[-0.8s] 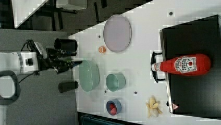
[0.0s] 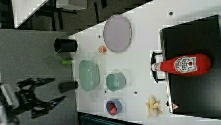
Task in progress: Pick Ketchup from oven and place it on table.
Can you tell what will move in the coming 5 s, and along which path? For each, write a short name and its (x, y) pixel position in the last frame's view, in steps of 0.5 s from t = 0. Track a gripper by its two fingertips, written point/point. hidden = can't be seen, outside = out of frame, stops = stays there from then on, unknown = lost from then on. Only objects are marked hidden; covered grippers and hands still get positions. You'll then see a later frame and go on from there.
red plush ketchup bottle: (184, 65) (184, 65) (184, 65) (185, 65) (185, 67) (182, 67) (160, 64) (139, 61) (115, 59) (89, 62) (98, 65)
black robot gripper: (55, 79)/(66, 97) (100, 71)/(108, 92) (144, 63)/(150, 87) (184, 56)/(187, 83) (187, 57)/(187, 80) (184, 57)/(184, 78) (162, 53)/(163, 75) (139, 49)/(142, 71) (115, 48)/(120, 68) (90, 55)/(97, 66) (99, 60)/(106, 69)

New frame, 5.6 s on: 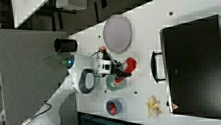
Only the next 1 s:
red plush ketchup bottle: (125, 71) (135, 76) (133, 75)
black robot gripper: (125, 66)/(132, 75) (130, 68)/(134, 78) (95, 57)/(103, 69)

